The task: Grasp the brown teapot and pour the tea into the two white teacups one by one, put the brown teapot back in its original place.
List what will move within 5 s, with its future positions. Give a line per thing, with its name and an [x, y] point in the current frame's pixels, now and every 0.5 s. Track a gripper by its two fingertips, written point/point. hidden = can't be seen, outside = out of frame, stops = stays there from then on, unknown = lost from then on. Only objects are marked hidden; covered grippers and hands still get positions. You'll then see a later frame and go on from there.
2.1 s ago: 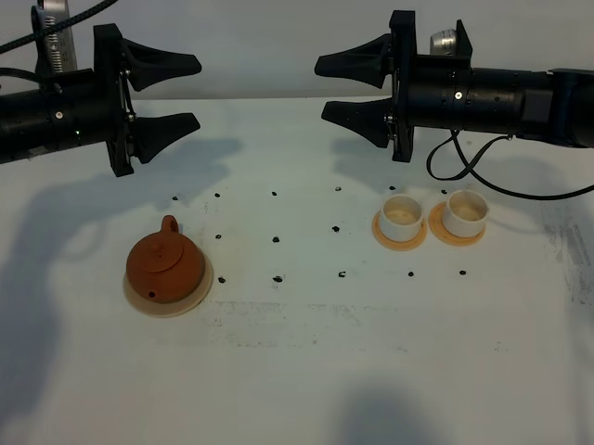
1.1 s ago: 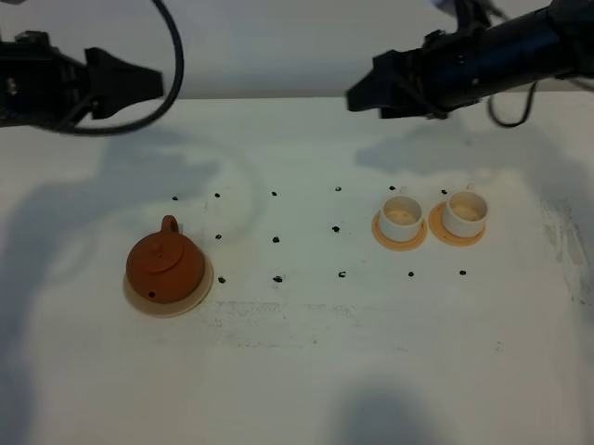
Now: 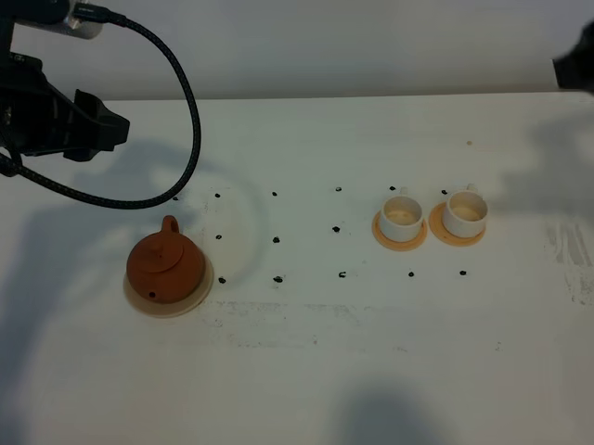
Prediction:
left gripper: [128, 127]/[122, 135] [125, 121]/[120, 131] [126, 125]/[121, 134] [126, 127]/[121, 136] [131, 137]/[127, 146] [137, 145]/[132, 154] [138, 140]/[134, 150] [143, 131]/[138, 140] [151, 129]/[145, 143] [175, 156]/[165, 179] [196, 183]/[183, 206]

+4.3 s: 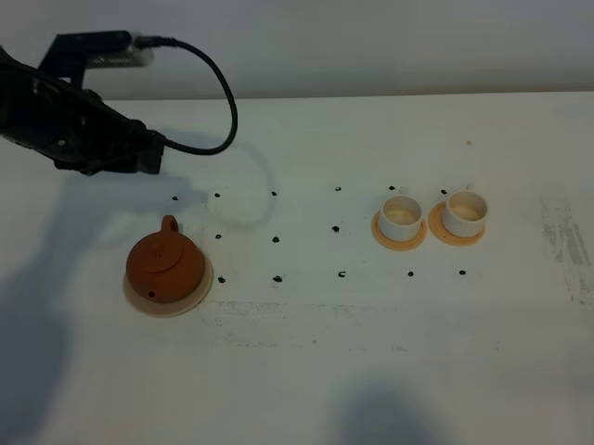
left gripper: [163, 145]/[155, 168] [191, 174]/[179, 198] [203, 195]/[189, 217] [205, 202]/[189, 221] [201, 208]/[183, 225] [197, 214]/[177, 228] [191, 216]/[172, 227] [185, 218]/[165, 228] [180, 219]/[159, 228] [179, 217]/[157, 225] [178, 216]/[154, 223]

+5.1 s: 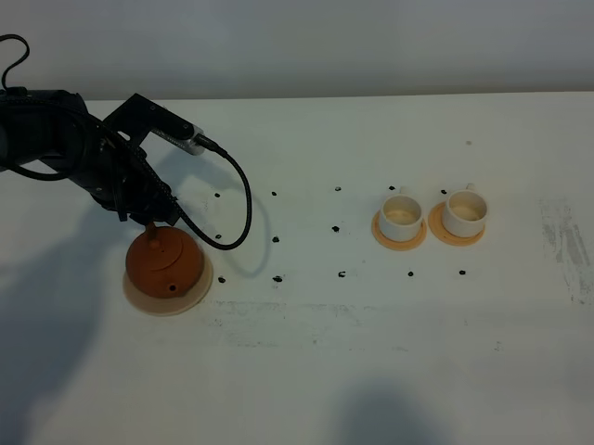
left gripper: [177, 216]/[154, 223] [173, 218]/[151, 227] [170, 219]/[148, 228] [170, 214]/[148, 219] [162, 213]/[140, 218] [156, 216]/[135, 223] [156, 220]/[135, 231] [152, 222]/[131, 233] [150, 222]/[129, 234] [151, 222]/[129, 235] [152, 225]/[131, 240]

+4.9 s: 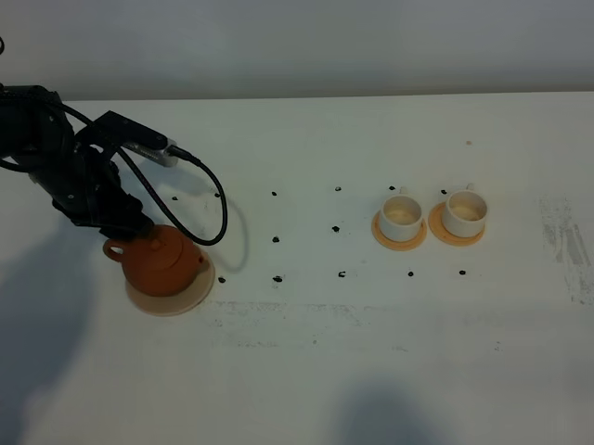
brown teapot: [160, 260] [163, 264] [165, 268] stops
left gripper: [152, 224]/[131, 239] [154, 229]/[133, 245] [153, 235]/[131, 254] [152, 237]/[130, 258] [152, 237]/[130, 260] [142, 237]/[121, 263] [113, 223]/[96, 245] [91, 220]/[84, 236] [96, 228]/[97, 253] [122, 234]/[122, 264] [124, 241]/[122, 271]

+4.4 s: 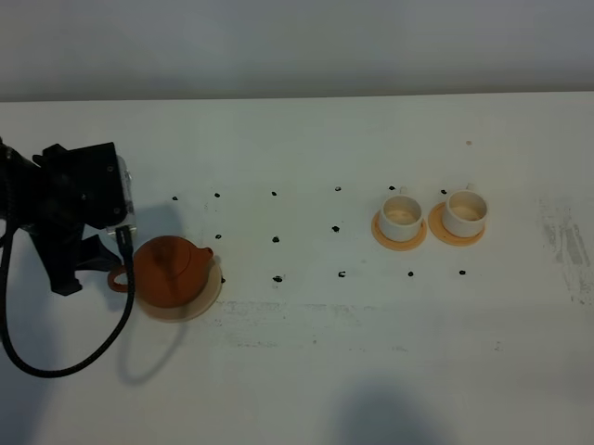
left gripper: [122, 233]/[122, 262] [123, 240]/[122, 270] [125, 247]/[122, 277] [127, 254]/[122, 284] [131, 256]/[126, 286] [132, 258]/[128, 288] [134, 260]/[130, 288] [136, 261]/[132, 287] [136, 262]/[132, 288] [136, 264]/[133, 289] [135, 265]/[132, 284]

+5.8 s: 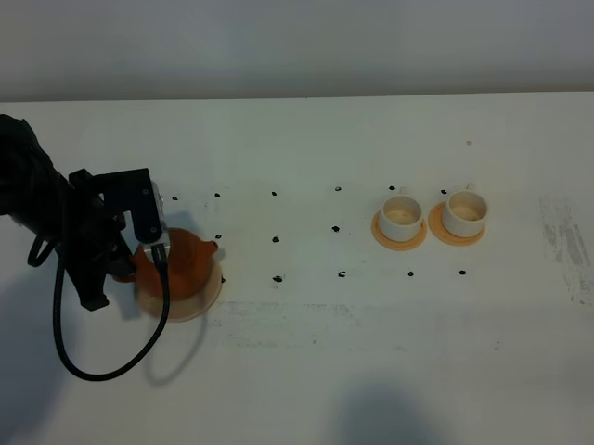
brown teapot: [171, 263] [184, 237] [245, 190] [306, 175] [327, 183] [336, 183] [344, 180] [352, 176] [355, 172] [357, 171] [353, 167]
left gripper: [136, 260]/[135, 269] [149, 235]/[147, 245] [210, 187]/[208, 196] [271, 169]/[269, 178] [295, 176]/[293, 185] [305, 173]/[303, 183] [315, 168]/[313, 177] [323, 163]/[321, 173] [326, 159]/[324, 169] [327, 156]/[325, 166] [324, 151]/[321, 160]

